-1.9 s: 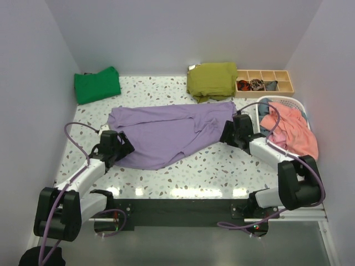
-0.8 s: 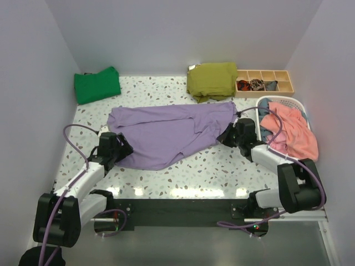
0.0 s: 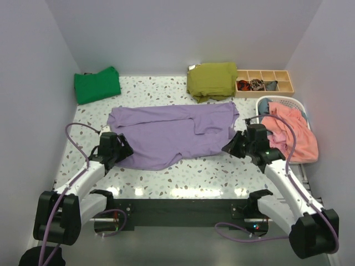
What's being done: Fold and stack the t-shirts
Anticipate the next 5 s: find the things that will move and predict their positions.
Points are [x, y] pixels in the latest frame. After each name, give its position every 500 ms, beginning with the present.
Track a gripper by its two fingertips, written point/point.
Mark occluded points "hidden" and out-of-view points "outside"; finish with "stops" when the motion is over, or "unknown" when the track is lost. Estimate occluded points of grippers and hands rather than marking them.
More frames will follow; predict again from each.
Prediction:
robot's left gripper: [119, 156]/[132, 149] [118, 153]/[131, 146] [116, 152]/[130, 145] [116, 153]/[130, 147] [110, 153]/[125, 145] [106, 159]/[121, 148] [106, 162]/[121, 151] [107, 162]/[120, 151] [110, 160]/[117, 154] [112, 160]/[117, 156] [116, 153]/[120, 150]
robot's right gripper: [222, 149]/[222, 149] [229, 166]/[229, 166] [226, 149]/[226, 149] [224, 128]/[229, 130] [224, 137]/[232, 141] [219, 149]/[226, 154] [217, 150]/[224, 155] [218, 151]/[223, 155] [220, 150]/[220, 151] stops

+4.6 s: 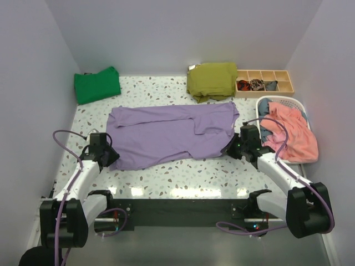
robot's left gripper: [113, 159]/[117, 156] [117, 154]/[121, 151] [117, 155]/[121, 152] [117, 167]/[127, 158] [119, 177]/[129, 167] [119, 169]/[119, 169] [117, 161]/[117, 161] [117, 149]/[117, 149] [119, 136]/[119, 136] [118, 128]/[125, 126] [113, 120]/[128, 114]
robot's right gripper: [222, 151]/[222, 151] [220, 151]/[221, 152] [219, 152]/[219, 152] [220, 134]/[220, 134] [220, 135]/[220, 135] [221, 136]/[221, 136] [227, 137]/[227, 137] [229, 140]/[229, 140] [225, 129]/[225, 129] [216, 109]/[218, 110] [212, 117]/[218, 119]

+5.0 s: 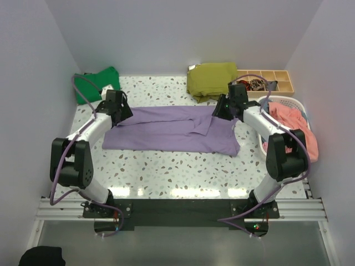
purple t-shirt: [172, 129] [172, 129] [172, 129] [172, 129] [172, 129] [172, 131] [170, 136] [165, 141] [159, 145] [156, 146] [154, 145]
robot's left gripper: [113, 121]/[127, 114] [117, 124]/[131, 118] [116, 124]/[130, 118] [118, 122]/[133, 115] [127, 114]/[141, 108] [129, 121]/[143, 115] [140, 157]/[153, 152] [147, 175]/[158, 170] [147, 129]/[162, 126] [162, 115]/[173, 113] [168, 97]/[178, 96]
robot's right gripper: [213, 115]/[218, 116] [205, 128]/[210, 130] [200, 125]/[205, 127] [191, 107]/[196, 109] [211, 117]/[217, 119] [208, 121]/[214, 122] [180, 111]/[186, 110] [153, 111]/[160, 112] [164, 97]/[171, 96] [191, 107]/[201, 105] [170, 155]/[177, 152]

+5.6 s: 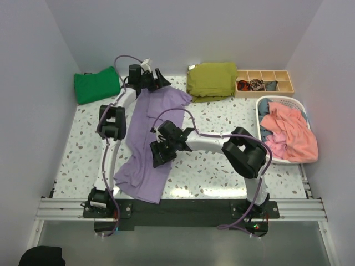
purple t-shirt: [152, 144] [152, 140] [153, 137] stops
robot's left gripper: [161, 86]/[170, 84] [142, 82]/[151, 78] [147, 74]/[158, 70] [136, 143]/[151, 137] [137, 169]/[149, 161] [132, 186]/[149, 178] [123, 172]/[141, 162] [123, 185]/[141, 176] [127, 190]/[145, 182] [133, 187]/[141, 183] [137, 185]/[137, 185]
robot's right gripper: [155, 166]/[162, 163] [163, 158]/[171, 154] [170, 143]/[178, 139] [173, 149]/[181, 145] [178, 159]/[187, 156] [182, 163]/[190, 160] [183, 166]/[192, 164] [183, 179]/[191, 178] [177, 188]/[186, 186] [176, 186]/[181, 185] [179, 184]/[179, 184]

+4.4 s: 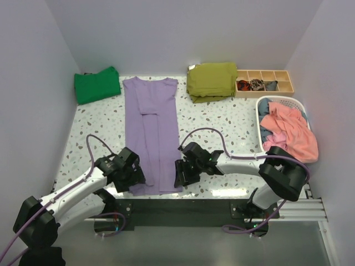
purple t-shirt: [153, 136] [153, 136] [152, 130] [152, 123] [152, 118] stops
robot's left gripper: [129, 189]/[144, 182] [137, 186]/[137, 186] [138, 168]/[138, 168] [133, 149]/[133, 149] [134, 126]/[134, 126] [122, 120]/[137, 113] [140, 118]/[150, 114] [145, 128]/[154, 124] [140, 122]/[150, 119] [130, 123]/[142, 120] [121, 118]/[134, 114]
robot's right gripper: [175, 186]/[182, 185] [179, 185]/[179, 185] [175, 170]/[175, 170] [175, 143]/[175, 143] [172, 123]/[172, 123] [176, 115]/[181, 114] [162, 126]/[167, 124] [161, 134]/[166, 133] [160, 118]/[165, 117] [170, 115]/[175, 114] [180, 113]/[186, 112]

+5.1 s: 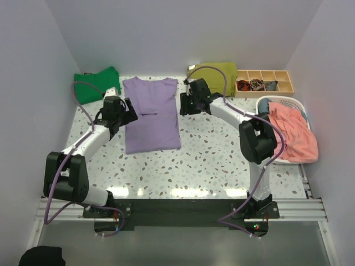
purple t-shirt: [151, 116] [151, 116] [151, 116] [151, 116] [151, 115] [155, 121] [162, 133] [163, 126] [163, 119] [165, 113] [163, 109]
robot's left gripper: [119, 120]/[135, 115] [108, 139]/[124, 130] [115, 151]/[128, 142] [124, 150]/[133, 143] [131, 150]/[131, 150] [132, 153]/[132, 153] [136, 162]/[136, 162] [135, 147]/[135, 147] [140, 112]/[140, 112] [142, 97]/[142, 97] [138, 86]/[143, 84]
robot's right gripper: [181, 114]/[187, 113] [187, 133]/[193, 133] [180, 142]/[186, 141] [177, 145]/[183, 145] [174, 144]/[175, 144] [180, 149]/[180, 149] [184, 168]/[184, 168] [184, 139]/[184, 139] [185, 113]/[185, 113] [183, 94]/[183, 94] [183, 91]/[191, 91]

